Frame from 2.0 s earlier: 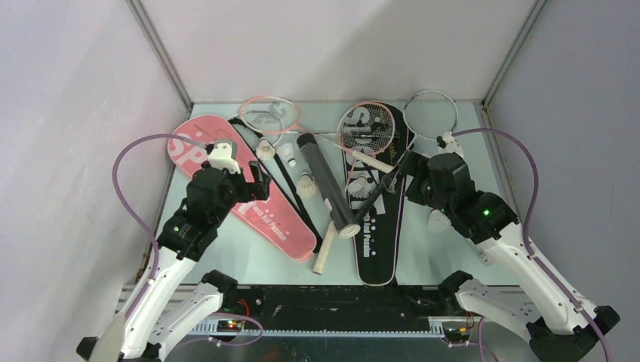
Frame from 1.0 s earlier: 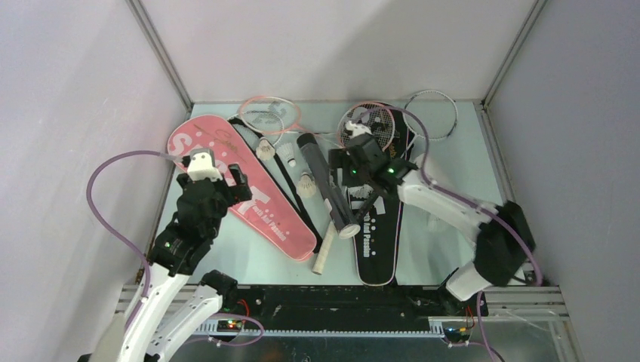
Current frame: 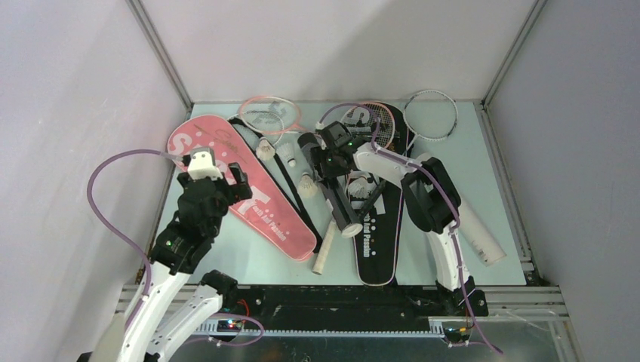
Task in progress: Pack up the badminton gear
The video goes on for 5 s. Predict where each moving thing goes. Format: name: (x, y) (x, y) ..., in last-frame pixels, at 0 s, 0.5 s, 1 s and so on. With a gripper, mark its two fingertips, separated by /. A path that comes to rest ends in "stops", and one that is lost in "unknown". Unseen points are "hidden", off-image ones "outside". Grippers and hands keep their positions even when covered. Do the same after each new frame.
black shuttlecock tube: (329, 185) (343, 173) (350, 182) (353, 192) (353, 194) (351, 196) (349, 197) (348, 199) (350, 202) (348, 203) (344, 203)
translucent round tube lid: (306, 139) (310, 118) (304, 137) (298, 159) (296, 165) (294, 171) (295, 172) (294, 175) (296, 178) (295, 179) (289, 180)
robot's left gripper: (213, 180)/(244, 173) (223, 176)/(252, 172) (249, 158)/(271, 153) (280, 164)/(294, 169) (290, 172)/(300, 176) (288, 171)/(302, 182) (289, 171)/(303, 182) (287, 171)/(303, 185) (300, 175)/(306, 179) (306, 178)/(306, 178) (297, 179)/(297, 179)
robot's right gripper: (317, 179)/(333, 175) (329, 172)/(345, 167) (340, 198)/(351, 179) (345, 202)/(354, 180) (346, 206)/(354, 184) (343, 210)/(349, 187) (342, 210)/(349, 188) (342, 212)/(348, 190) (343, 214)/(348, 192) (341, 215)/(346, 194) (337, 215)/(342, 194)

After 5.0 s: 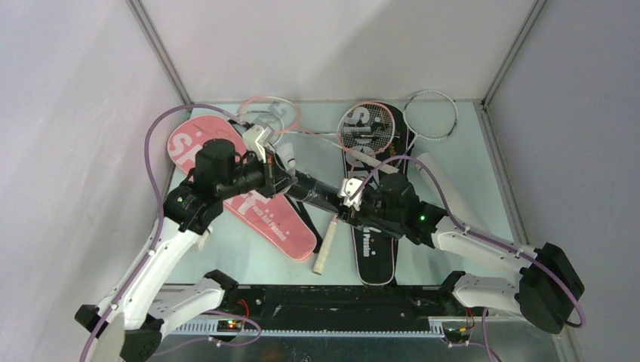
translucent round tube lid: (289, 180) (285, 182) (296, 182) (297, 182) (298, 184) (296, 186) (295, 188) (296, 191) (300, 194) (291, 190) (273, 179)
robot's left gripper: (297, 179)/(297, 179) (292, 180)/(292, 180) (283, 175)/(283, 175) (290, 185)/(300, 198) (305, 187)/(305, 187) (299, 181)/(299, 181) (288, 176)/(297, 183) (281, 181)/(292, 187) (301, 187)/(301, 187) (287, 182)/(287, 182) (264, 172)/(264, 172)
robot's right gripper: (337, 215)/(342, 194) (337, 211)/(342, 189) (349, 213)/(355, 191) (349, 212)/(355, 190) (349, 213)/(355, 191) (348, 214)/(353, 191) (348, 217)/(353, 194) stops

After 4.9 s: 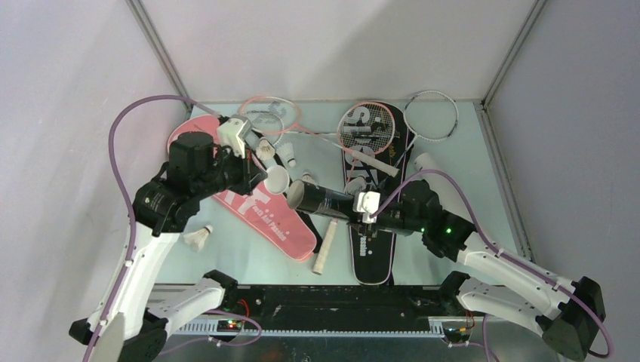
black shuttlecock tube: (352, 207) (355, 196) (361, 188) (357, 194) (354, 197) (352, 199) (350, 201) (346, 200) (347, 196) (348, 194) (349, 191)
translucent round tube lid: (276, 180) (261, 172) (244, 191) stops
white feather shuttlecock: (199, 237) (199, 237) (199, 237) (199, 237) (199, 237) (200, 233) (200, 226) (208, 188) (255, 165) (287, 166) (297, 170)
robot's left gripper: (266, 173)/(266, 173) (250, 169)/(250, 169) (233, 195)/(233, 195) (221, 196)/(232, 187) (183, 231)/(196, 207) (189, 240)/(196, 221) (196, 220)/(196, 220) (197, 179)/(197, 179) (260, 150)/(260, 150) (287, 158)/(287, 158) (297, 165)/(297, 165)
robot's right gripper: (347, 220)/(351, 197) (353, 209)/(360, 187) (357, 202)/(367, 179) (353, 209)/(362, 185) (351, 212)/(360, 187) (350, 215)/(358, 190) (347, 217)/(355, 192) (343, 218)/(350, 194) (352, 209)/(360, 188) stops

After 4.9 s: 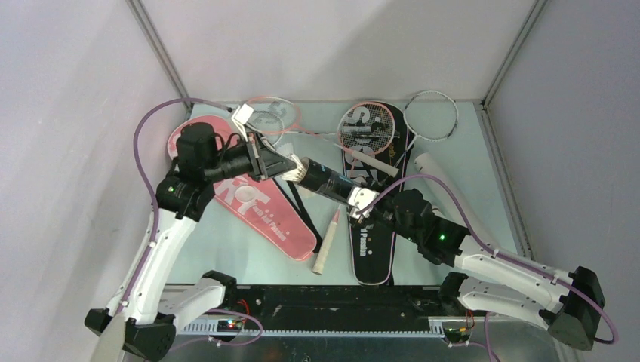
white feather shuttlecock: (296, 170) (302, 173) (304, 174) (308, 173) (311, 172) stops
robot's left gripper: (296, 164)/(296, 164) (310, 171)/(310, 171) (311, 172)/(315, 173) (289, 151)/(302, 154) (250, 139)/(262, 131) (255, 150)/(257, 137) (259, 144)/(261, 131) (254, 151)/(257, 136) (260, 150)/(261, 135) (263, 157)/(264, 147) (255, 141)/(255, 141)

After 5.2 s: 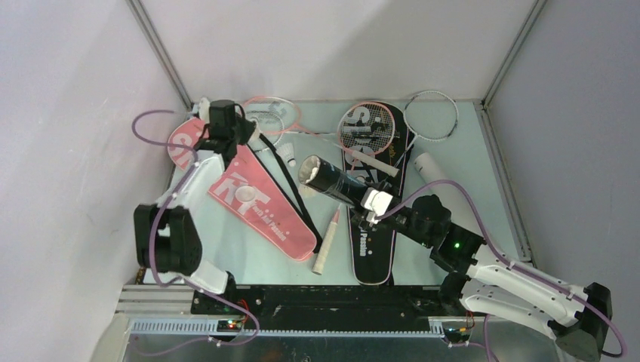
black shuttlecock tube: (353, 191) (361, 195) (365, 197) (364, 197) (361, 196) (357, 195) (355, 194) (354, 194) (365, 185) (373, 182) (373, 182)
white feather shuttlecock: (313, 171) (321, 182) (325, 186) hidden hidden hidden hidden hidden hidden hidden hidden
white feather shuttlecock: (252, 132) (275, 145) (291, 162) (303, 178) (311, 185) (313, 185) (312, 184) (313, 183) (326, 169) (336, 162) (336, 162)
robot's left gripper: (254, 124)/(254, 124) (272, 138)/(272, 138) (285, 167)/(285, 167) (294, 185)/(294, 185) (308, 188)/(308, 188) (320, 191)/(320, 191) (316, 183)/(320, 188) (284, 160)/(297, 170) (262, 145)/(282, 144) (291, 185)/(301, 170) (306, 188)/(312, 171)
robot's right gripper: (353, 205)/(364, 184) (372, 210)/(382, 189) (375, 212)/(384, 192) (374, 210)/(383, 189) (368, 209)/(377, 188) (362, 208)/(370, 186) (360, 207)/(369, 186) (360, 208)/(368, 187) (367, 202)/(379, 181) (373, 198)/(387, 178) (373, 198)/(388, 177)

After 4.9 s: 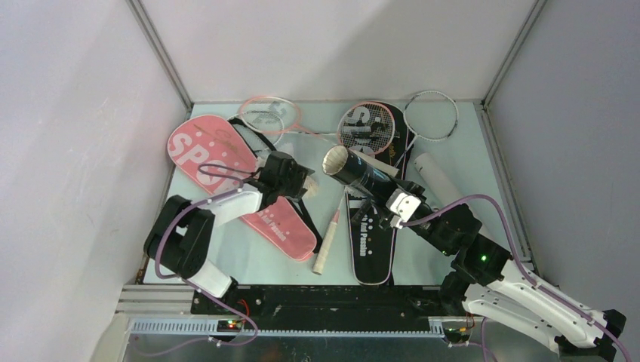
black shuttlecock tube: (373, 182) (373, 182) (371, 183) (362, 188) (359, 188) (356, 190) (354, 192) (351, 193) stops
white feather shuttlecock: (336, 162) (336, 162) (335, 163) (323, 172) (320, 175) hidden hidden hidden hidden hidden hidden
white feather shuttlecock: (307, 185) (307, 185) (300, 170) (281, 128) (276, 153) (287, 166) (297, 179) (303, 184) stops
robot's left gripper: (306, 188)/(312, 171) (308, 183)/(309, 179) (303, 167)/(303, 167) (284, 134)/(284, 134) (273, 166)/(273, 166) (290, 184)/(290, 184) (300, 189)/(300, 189) (311, 190)/(311, 190) (317, 191)/(317, 191) (317, 189)/(319, 191) (294, 167)/(306, 185)
robot's right gripper: (373, 198)/(388, 177) (373, 197)/(388, 177) (372, 199)/(386, 179) (367, 205)/(378, 184) (367, 204)/(378, 183) (367, 204)/(376, 183) (361, 204)/(369, 183) (357, 205)/(364, 183) (354, 205)/(362, 183) stops

